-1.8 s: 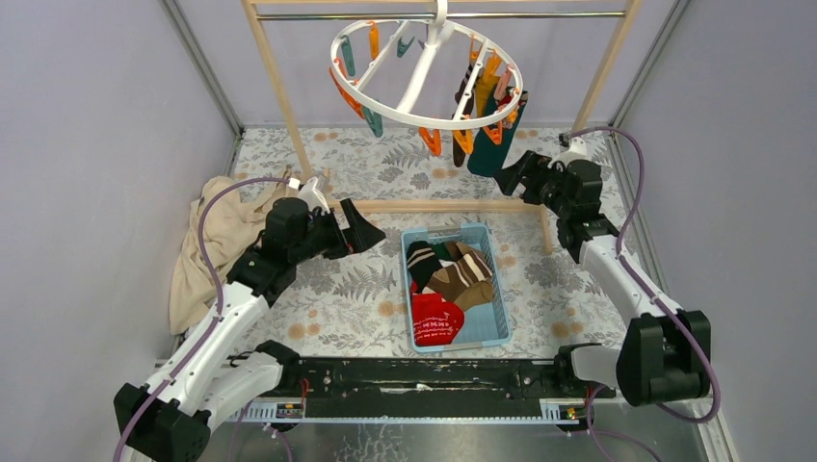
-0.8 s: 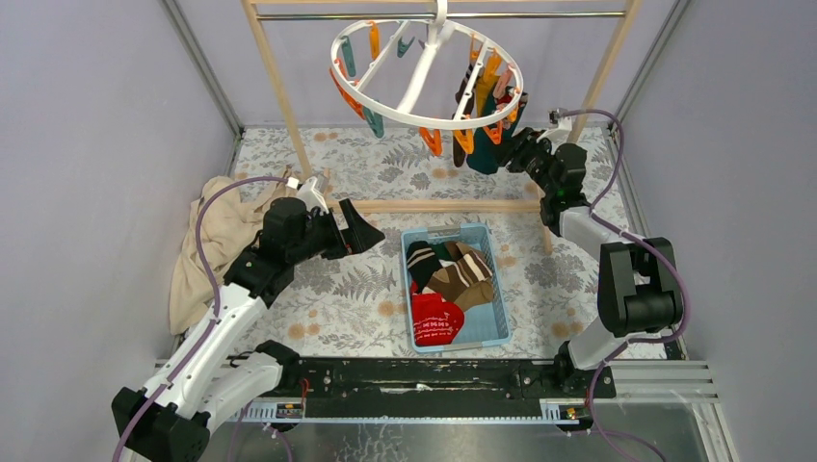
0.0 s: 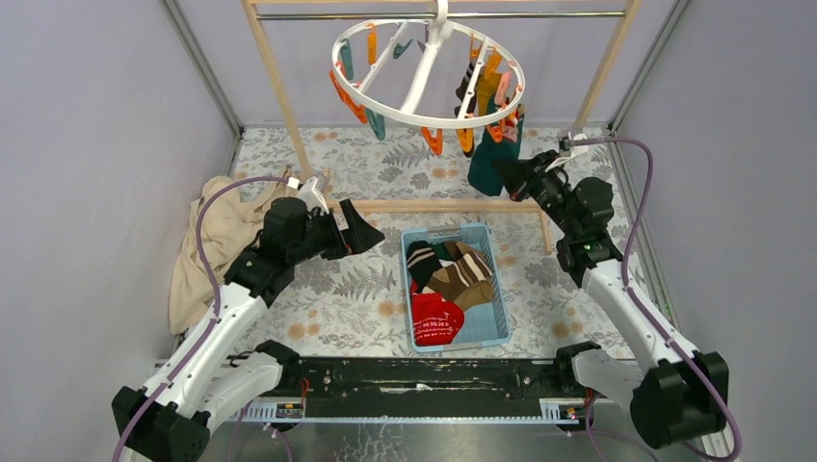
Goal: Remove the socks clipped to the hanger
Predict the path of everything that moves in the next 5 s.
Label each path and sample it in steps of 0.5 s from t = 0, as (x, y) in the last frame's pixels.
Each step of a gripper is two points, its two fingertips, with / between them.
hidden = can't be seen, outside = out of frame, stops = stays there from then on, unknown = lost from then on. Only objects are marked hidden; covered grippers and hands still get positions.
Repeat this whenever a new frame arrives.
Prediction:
dark green sock: (494, 154) (463, 163) (433, 172) (406, 182) (397, 184) (392, 184) (397, 186) (409, 190) stops
dark brown sock: (470, 110) hidden hidden (498, 156) (482, 162) (468, 169) (480, 169) (487, 167) stops
mustard yellow sock: (488, 89) (491, 109) (494, 129) (485, 155) (464, 160) (450, 157) (462, 158) (471, 158) stops
robot's left gripper: (358, 241)/(384, 236) (358, 242)/(385, 236) (358, 242)/(385, 236) (358, 241)/(385, 236) (365, 226)/(390, 221) (379, 209)/(395, 208) (390, 207)/(390, 207) (388, 207)/(390, 207) (373, 207)/(393, 207) (380, 206)/(393, 207) (388, 207)/(392, 207)
robot's right gripper: (495, 160)/(495, 160) (471, 173)/(471, 173) (431, 176)/(431, 176) (380, 184)/(380, 184) (367, 189)/(367, 189) (366, 188)/(366, 188) (367, 192)/(367, 192) (381, 199)/(381, 199) (381, 201)/(381, 201) (381, 201)/(381, 201) (387, 206)/(387, 206)

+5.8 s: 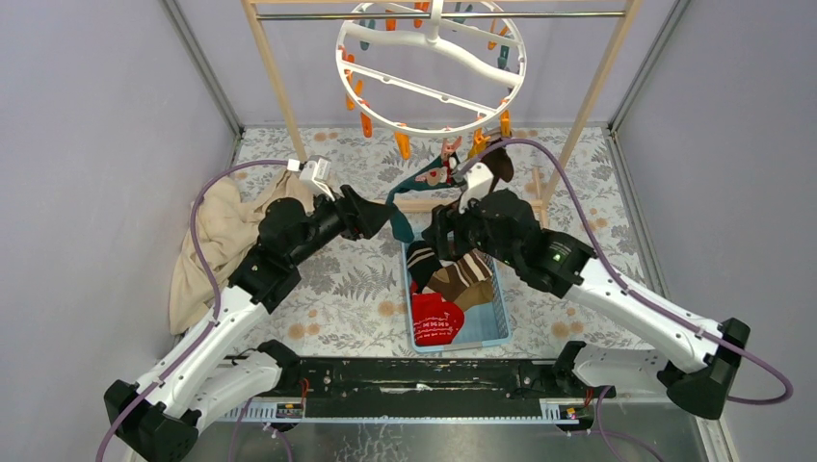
robot's left gripper: (379, 206)/(396, 208) (388, 207)/(394, 208) (390, 204)/(394, 205) (390, 203)/(394, 203) (390, 202)/(393, 203) (390, 209)/(393, 209) (391, 218)/(393, 219) (392, 220)/(394, 221) stops
robot's right gripper: (424, 232)/(450, 218) (447, 209)/(474, 200) (430, 214)/(453, 204) (430, 213)/(450, 203) (464, 177)/(489, 170) (458, 155)/(485, 151) (448, 141)/(473, 140) (443, 138)/(468, 138) (441, 138)/(465, 138) (436, 139)/(458, 139) (438, 138)/(448, 138)

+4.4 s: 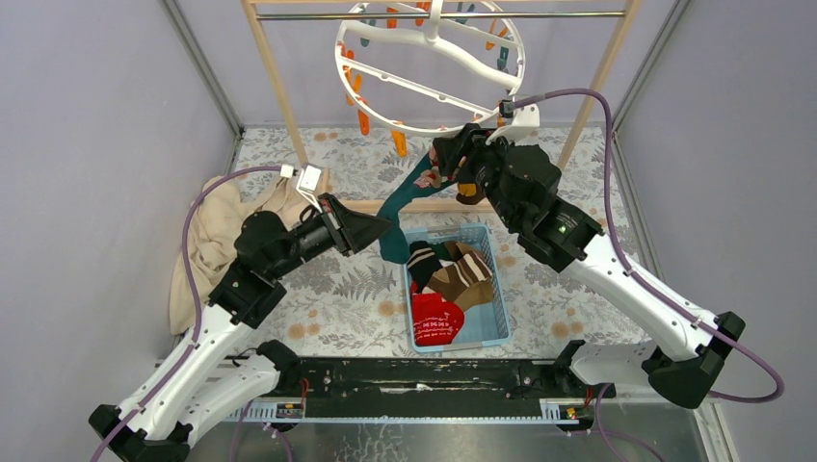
dark green sock: (407, 202) (407, 202) (403, 262) (401, 286) stops
dark brown sock: (484, 171) (486, 174) hidden (498, 172) (502, 160) (499, 164) stops
mustard yellow sock: (468, 172) (469, 172) hidden hidden (488, 160) (482, 166) stops
robot's left gripper: (393, 223)/(394, 224) (393, 224)/(395, 225) (393, 225)/(395, 225) (393, 225)/(395, 226) (380, 229)/(400, 232) (364, 250)/(389, 247) (354, 270)/(381, 264) (353, 281)/(381, 274) (353, 281)/(381, 274) (356, 283)/(383, 277) (363, 282)/(390, 277)
robot's right gripper: (437, 139)/(460, 139) (437, 138)/(450, 138) (443, 138)/(443, 138) (438, 142)/(452, 142) (424, 196)/(443, 189) (412, 251)/(429, 241) (404, 270)/(421, 261) (402, 277)/(417, 269) (405, 277)/(413, 273) (406, 269)/(406, 269) (395, 271)/(420, 259)

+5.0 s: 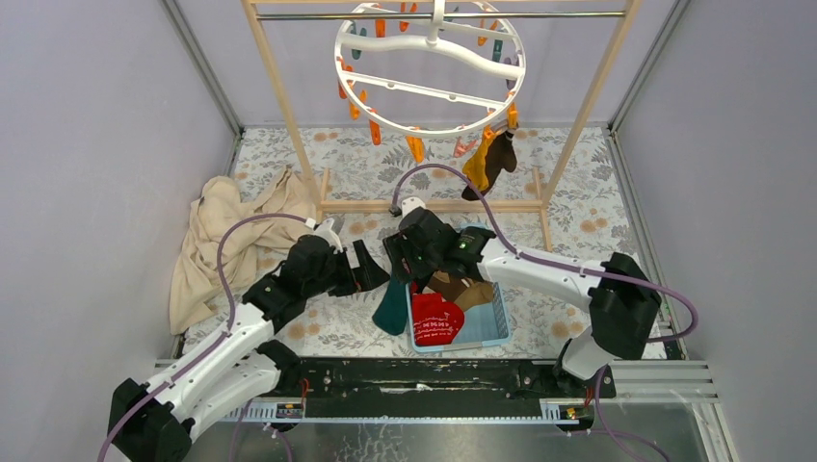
dark green sock: (401, 286) (401, 286) (399, 288) (397, 286) (405, 270) (438, 250) (472, 281) (480, 295) stops
dark brown sock: (494, 165) (495, 165) (494, 165) (495, 165) (494, 165) (513, 148) (504, 125) (488, 153) (503, 153) (500, 164) (490, 171)
mustard yellow sock: (476, 165) (477, 165) (477, 165) (477, 165) (476, 165) (498, 161) (499, 133) (498, 142) (489, 155) (482, 162) (471, 167)
red patterned sock: (437, 318) (437, 318) (437, 318) (446, 310) (451, 306) (451, 306) (451, 306) (451, 306) (451, 306) (454, 308) (457, 311)
tan striped sock: (463, 276) (463, 276) (463, 276) (459, 265) (457, 259) (457, 259) (457, 259) (457, 259) (457, 259) (448, 260) (442, 264)
black striped sock: (423, 263) (423, 263) (423, 263) (418, 260) (416, 259) (416, 259) (416, 259) (416, 259) (416, 259) (410, 270) (407, 282)
robot's left gripper: (363, 282)/(390, 277) (364, 286)/(391, 282) (363, 285)/(389, 281) (363, 286)/(389, 281) (363, 286)/(389, 282) (364, 286)/(390, 282) (381, 247)/(410, 244) (401, 238)/(421, 237) (402, 241)/(418, 239) (390, 257)/(406, 256) (387, 278)/(404, 277)
robot's right gripper: (395, 272)/(420, 259) (392, 268)/(410, 259) (396, 267)/(407, 261) (405, 264)/(405, 264) (402, 248)/(402, 248) (442, 226)/(442, 226) (483, 268)/(483, 268) (484, 293)/(499, 289) (481, 293)/(495, 289) (483, 286)/(498, 285) (481, 281)/(496, 281)

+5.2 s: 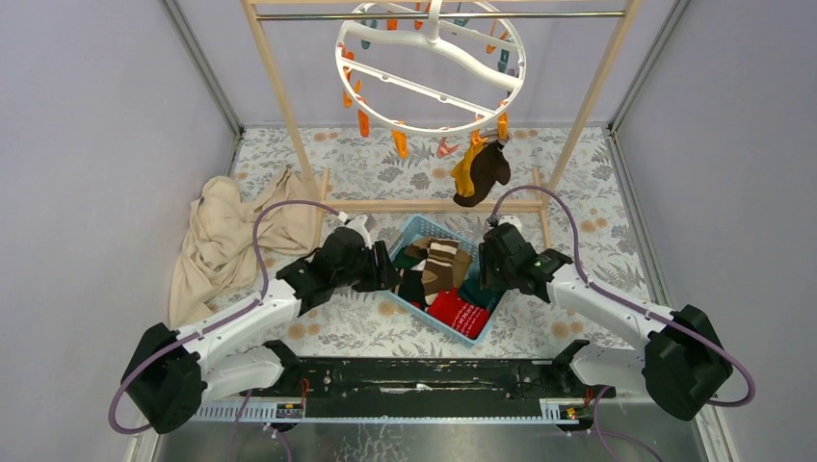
black striped sock: (407, 286) (407, 293) (407, 302) (408, 310) stops
robot's left gripper: (386, 281)/(403, 280) (391, 295)/(407, 295) (397, 310)/(413, 310) (403, 321)/(422, 323) (410, 293)/(438, 299) (402, 289)/(434, 297) (393, 293)/(423, 300) (397, 274)/(430, 282) (406, 267)/(435, 272) (409, 266)/(438, 272) (411, 264)/(440, 269)
robot's right gripper: (481, 280)/(495, 279) (479, 272)/(493, 271) (476, 262)/(490, 262) (473, 256)/(488, 256) (473, 233)/(503, 232) (481, 227)/(514, 223) (498, 229)/(529, 227) (508, 173)/(534, 176) (491, 167)/(513, 164) (494, 173)/(496, 173) (505, 174)/(506, 174)

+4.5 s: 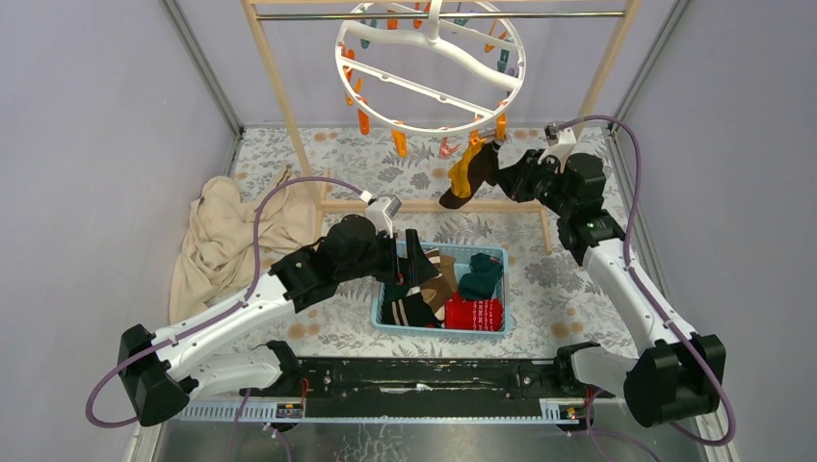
dark brown sock: (476, 174) (489, 178) (484, 173) (484, 174) (484, 175) (485, 175) (500, 185) (501, 196) (498, 201) (490, 206) (486, 207)
robot's left gripper: (409, 266)/(438, 272) (411, 264)/(440, 269) (412, 263)/(440, 268) (410, 262)/(437, 268) (409, 262)/(437, 268) (411, 263)/(438, 270) (412, 261)/(439, 268) (415, 257)/(441, 263) (426, 251)/(450, 258) (439, 243)/(461, 255) (451, 232)/(473, 247)
robot's right gripper: (493, 173)/(496, 173) (505, 174)/(506, 174) (496, 189)/(524, 187) (492, 192)/(520, 188) (488, 181)/(504, 175) (492, 172)/(492, 172) (514, 172)/(514, 172) (513, 191)/(513, 191) (510, 192)/(510, 192) (504, 192)/(504, 192) (498, 199)/(498, 199)

